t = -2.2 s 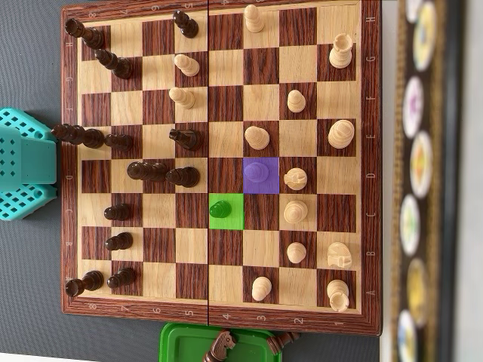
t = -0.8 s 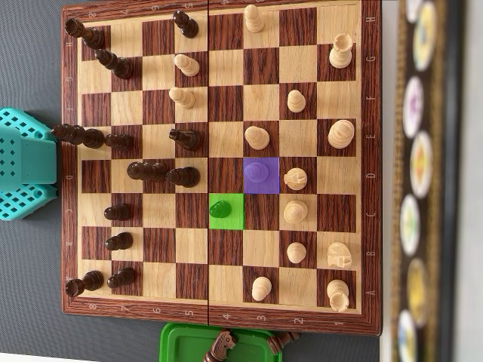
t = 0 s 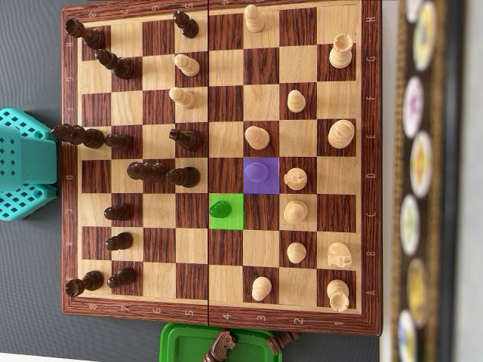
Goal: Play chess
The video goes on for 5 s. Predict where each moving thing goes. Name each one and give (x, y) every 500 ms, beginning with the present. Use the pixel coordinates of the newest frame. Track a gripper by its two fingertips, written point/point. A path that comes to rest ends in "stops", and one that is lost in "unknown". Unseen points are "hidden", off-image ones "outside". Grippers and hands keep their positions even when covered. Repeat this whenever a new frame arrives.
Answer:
gripper: outside outside (92, 139)/(91, 172) (121, 171)/(119, 202) (199, 181)/(199, 211) (226, 188)/(226, 216) (228, 198)/(227, 224) (224, 197)/(223, 222) (235, 198)/(234, 223) (235, 198)/(234, 216) (242, 204)/(241, 210)

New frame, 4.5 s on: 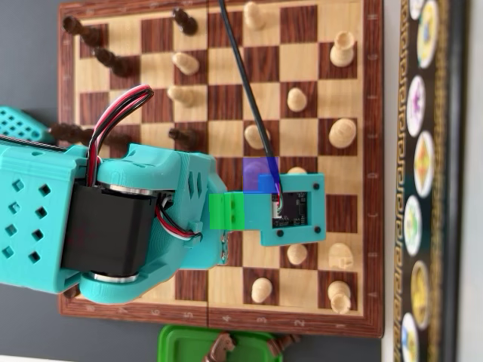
dark brown chess pawn: hidden hidden hidden (191, 284) (178, 334) (186, 345) (194, 352) (194, 352) hidden (194, 352) (194, 352)
gripper: (235, 198)/(234, 216) (242, 204)/(241, 210) (230, 207)/(230, 214) (203, 282)/(202, 290) (190, 327)/(188, 333) (196, 347)/(194, 353) (196, 346)/outside (211, 337)/(211, 337) (202, 291)/(202, 291) (199, 192)/(199, 192) (232, 139)/(232, 139)

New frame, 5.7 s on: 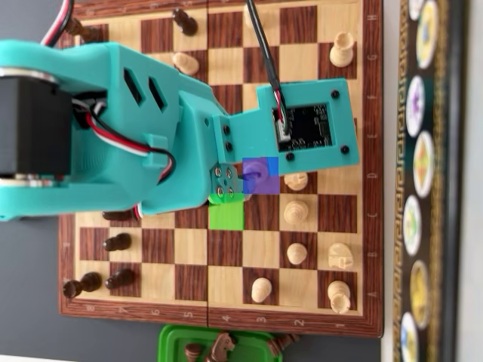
gripper: (264, 151)/(265, 164) (259, 168)/(260, 181) (260, 165)/(261, 186) (261, 149)/(262, 171) (271, 151)/(272, 172) (271, 157)/(272, 178) (271, 157)/(272, 178) (270, 158)/(271, 172) (271, 165)/(272, 171) (255, 177)/(255, 183) (235, 202)/(235, 208)

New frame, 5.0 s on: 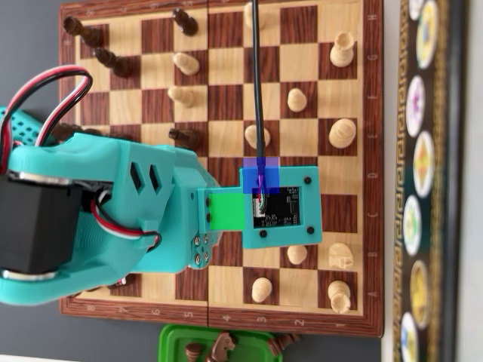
gripper: (235, 202)/(235, 208) (228, 209)/(228, 215) (228, 208)/(228, 214) (229, 203)/(229, 209) (231, 203)/(230, 209) (231, 203)/(231, 213) (233, 201)/(233, 218) (242, 199)/(242, 218) (208, 211)/(206, 233) (163, 190)/(161, 214) (163, 136)/(162, 168)

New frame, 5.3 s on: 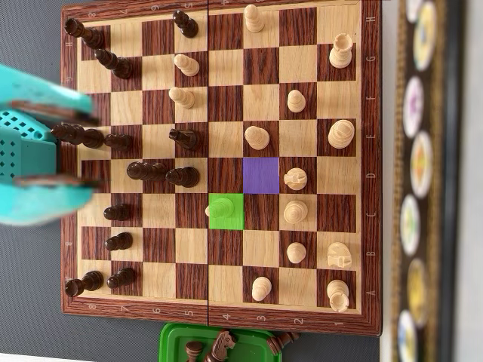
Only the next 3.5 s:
gripper: (85, 119)/(83, 160) outside outside outside outside stops

